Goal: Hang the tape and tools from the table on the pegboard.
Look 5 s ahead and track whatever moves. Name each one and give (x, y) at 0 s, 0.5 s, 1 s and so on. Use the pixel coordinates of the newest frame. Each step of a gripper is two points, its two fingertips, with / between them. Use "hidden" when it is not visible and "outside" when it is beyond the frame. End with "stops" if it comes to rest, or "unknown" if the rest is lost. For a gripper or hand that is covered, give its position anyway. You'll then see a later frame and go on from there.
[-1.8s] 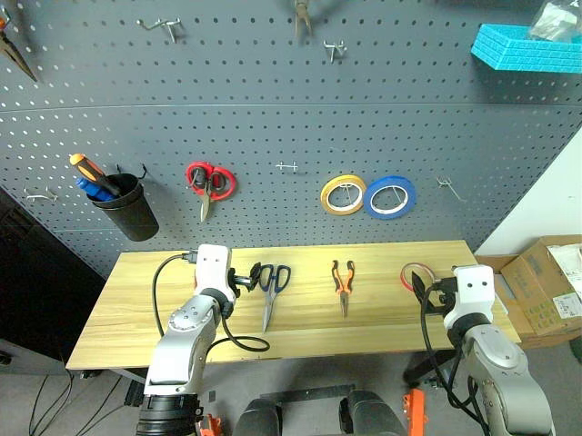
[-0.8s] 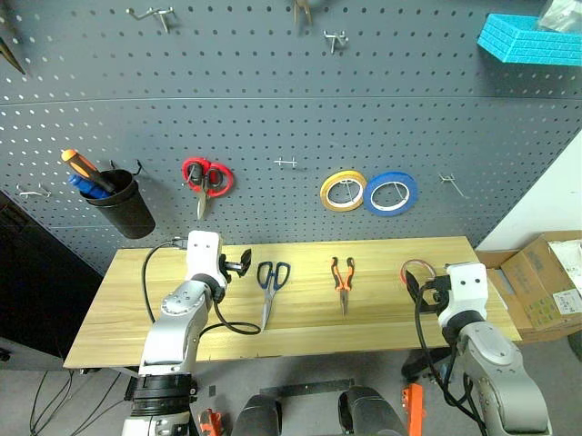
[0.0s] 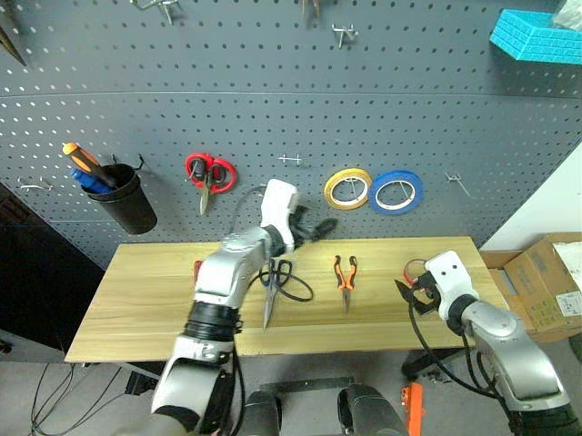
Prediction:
red tape roll: (420, 273) (416, 265) (418, 258) (423, 248) (426, 245) (427, 246) (454, 230) (481, 215) (485, 194) (473, 186) (460, 179)
orange-handled pliers: (346, 281) (341, 274) (342, 266) (345, 257) (346, 253) (346, 253) (343, 258) (341, 263) stops
blue-handled scissors: (273, 287) (266, 282) (266, 275) (266, 265) (266, 261) (266, 261) (265, 264) (263, 268) (263, 271) stops
red-handled screwdriver: (199, 291) (192, 290) (190, 282) (187, 273) (186, 269) (185, 269) (185, 273) (185, 278) (186, 281) (188, 283) (189, 285)
left gripper: (293, 207)/(336, 220) (358, 248)/(397, 268) (351, 265)/(391, 282) (358, 257)/(398, 272) (350, 262)/(392, 275) (353, 256)/(394, 270) (375, 238)/(414, 258) (397, 219)/(434, 247) (396, 199)/(434, 225) (395, 190)/(434, 215) (393, 182)/(434, 205)
right gripper: (395, 280)/(431, 267) (401, 292)/(436, 275) (400, 273)/(436, 257) (404, 272)/(437, 253) (401, 261)/(435, 244) (416, 254)/(424, 250) (434, 239)/(442, 236) (453, 224)/(460, 222) (455, 203)/(464, 200) (448, 193)/(459, 190) (441, 184)/(455, 179)

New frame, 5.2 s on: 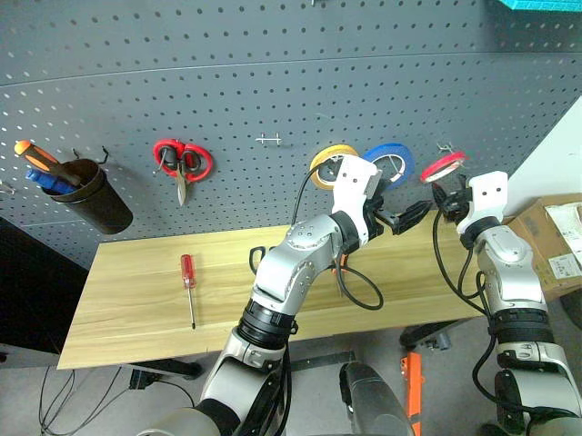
red tape roll: (444, 167) (446, 167) (447, 167) (449, 167) (475, 166) (479, 165) (480, 163) (475, 162) (481, 163) stops
orange-handled pliers: (339, 266) (339, 266) (339, 266) (340, 262) (347, 258) (347, 257) (348, 255) (346, 254) (349, 255) (350, 254) (338, 238)
blue-handled scissors: (264, 274) (264, 274) (264, 274) (265, 270) (271, 265) stops
red-handled screwdriver: (189, 285) (189, 285) (189, 285) (189, 281) (195, 272) (194, 270) stops
left gripper: (392, 180)/(433, 202) (389, 180)/(431, 201) (333, 222)/(376, 232) (291, 253)/(335, 260) (253, 270)/(298, 277) (254, 272)/(299, 280) (252, 273)/(297, 282) (252, 272)/(297, 279) (252, 271)/(296, 279) (252, 270)/(296, 278) (248, 253)/(291, 262)
right gripper: (432, 183)/(461, 175) (424, 184)/(467, 173) (420, 222)/(463, 210) (366, 249)/(402, 238) (333, 265)/(366, 253) (342, 263)/(371, 253) (341, 261)/(371, 256) (328, 257)/(361, 253) (336, 262)/(358, 258) (346, 261)/(355, 259) (335, 247)/(345, 245)

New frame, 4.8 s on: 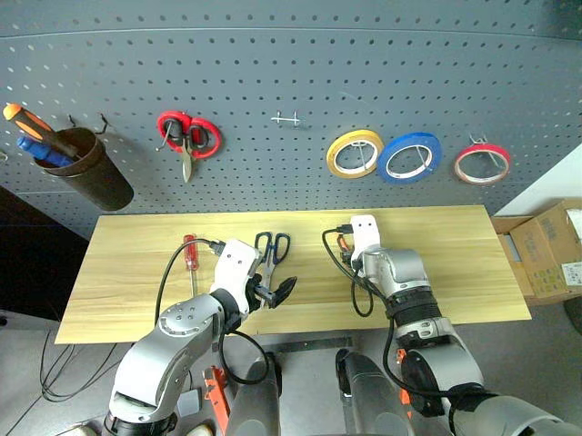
red tape roll: (481, 163) (482, 170) (489, 182) (490, 197) stops
orange-handled pliers: (350, 254) (320, 214) (291, 172) (274, 130) (296, 100) (311, 79) (314, 60) (317, 50) (323, 78) (326, 119) (325, 134)
blue-handled scissors: (270, 262) (273, 263) (279, 264) (287, 268) stops
red-handled screwdriver: (192, 267) (196, 267) (205, 266) (216, 265) stops
left gripper: (252, 270)/(296, 277) (241, 228)/(284, 240) (225, 183)/(267, 198) (209, 164)/(255, 174) (224, 163)/(268, 172) (232, 164)/(276, 172) (231, 166)/(275, 173) (231, 167)/(275, 175) (232, 170)/(275, 177) stops
right gripper: (346, 261)/(356, 259) (319, 227)/(329, 225) (289, 191)/(301, 187) (273, 153)/(287, 151) (293, 128)/(306, 125) (307, 109)/(318, 106) (309, 91)/(320, 89) (310, 83)/(322, 80) (315, 107)/(326, 106) (319, 144)/(330, 143) (318, 157)/(329, 156)

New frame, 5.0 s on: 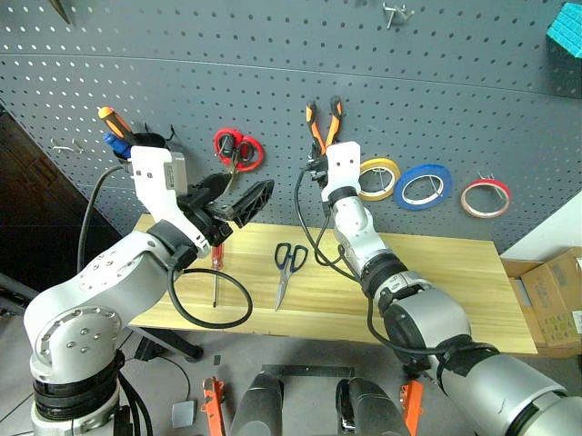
red tape roll: (486, 198) (487, 198) (483, 195) (472, 184) (461, 175) (460, 170) (459, 166) (461, 166) (463, 165) (465, 164) (471, 169)
orange-handled pliers: (325, 134) (316, 142) (307, 144) (292, 140) (276, 136) (272, 132) (267, 128) (269, 126) (270, 125) (268, 124) (277, 124)
blue-handled scissors: (287, 270) (287, 270) (284, 271) (276, 271) (268, 269) (265, 268) (262, 267) (259, 263) (258, 261) (260, 242) (246, 224)
red-handled screwdriver: (216, 267) (216, 268) (212, 270) (201, 272) (190, 275) (187, 274) (185, 273) (185, 272) (185, 272) (185, 272) (190, 269)
left gripper: (232, 174)/(274, 181) (233, 174)/(275, 180) (238, 181)/(278, 187) (248, 214)/(288, 219) (246, 245)/(288, 250) (237, 263)/(279, 267) (228, 281)/(270, 285) (238, 281)/(256, 284) (243, 281)/(250, 283) (249, 260)/(256, 262) (239, 245)/(246, 246)
right gripper: (318, 157)/(329, 156) (309, 157)/(340, 148) (312, 181)/(348, 159) (328, 238)/(353, 202) (337, 266)/(352, 225) (331, 269)/(343, 225) (326, 272)/(335, 224) (326, 271)/(335, 224) (325, 268)/(336, 221) (317, 252)/(333, 209) (306, 210)/(331, 173)

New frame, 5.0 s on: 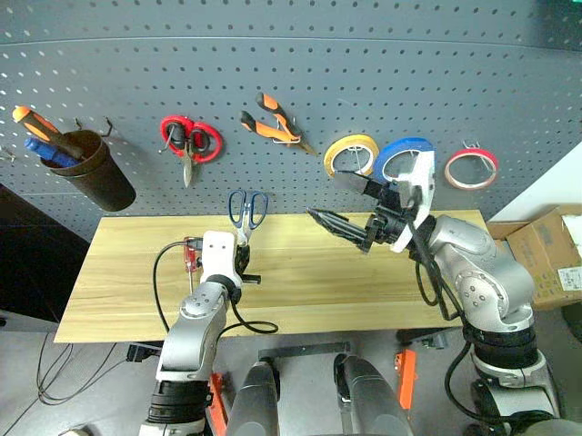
red tape roll: (471, 169) (466, 173) (464, 177) stops
orange-handled pliers: (277, 124) (279, 130) (282, 136) (288, 138) stops
blue-handled scissors: (246, 224) (238, 219) (220, 210) (196, 201) (184, 186) (192, 174) (200, 174) (207, 174) (208, 175) (206, 175) (210, 169)
left gripper: (239, 245)/(246, 246) (233, 241)/(240, 241) (219, 234)/(227, 233) (201, 227)/(210, 226) (192, 214)/(202, 213) (199, 204)/(209, 203) (204, 205)/(214, 203) (210, 205)/(219, 204) (206, 205)/(230, 204) (195, 209)/(241, 207) (186, 230)/(231, 229)
right gripper: (306, 210)/(331, 173) (312, 191)/(339, 157) (313, 182)/(340, 148) (313, 183)/(336, 149) (314, 182)/(337, 148) (315, 181)/(339, 147) (315, 181)/(340, 148) (316, 181)/(341, 149) (317, 182)/(343, 149) (318, 185)/(343, 151) (305, 206)/(328, 168)

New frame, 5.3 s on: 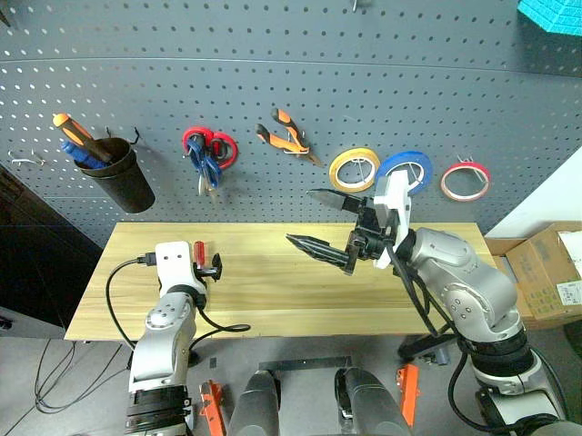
red tape roll: (465, 181) (475, 175) (482, 164) (483, 162) (476, 158) (478, 158) (485, 169) (481, 187) (475, 194) (470, 198) (470, 199)
orange-handled pliers: (290, 138) (289, 128) (285, 116) (283, 113) (274, 112) (276, 112) (289, 118) (306, 137) (307, 146) (308, 152) (308, 154)
blue-handled scissors: (206, 166) (198, 161) (195, 155) (194, 152) (185, 154) (180, 154) (195, 154) (222, 163) (224, 169) (227, 174) (230, 175)
red-handled screwdriver: (200, 271) (199, 266) (195, 262) (195, 261) (195, 258) (206, 263) (195, 221) (168, 154) (131, 90) (102, 60) (96, 77)
left gripper: (173, 253)/(218, 253) (163, 247)/(209, 246) (170, 253)/(214, 253) (176, 245)/(213, 244) (188, 250)/(195, 250) (202, 255)/(209, 255) (193, 214)/(200, 214) (166, 147)/(176, 145) (127, 83)/(138, 80) (97, 52)/(108, 48) (90, 68)/(101, 64)
right gripper: (286, 235)/(306, 192) (291, 251)/(305, 205) (300, 267)/(310, 224) (298, 263)/(309, 221) (297, 258)/(308, 216) (300, 243)/(315, 202) (296, 229)/(315, 189) (279, 161)/(304, 133) (278, 140)/(306, 115) (277, 125)/(309, 103) (278, 128)/(312, 106)

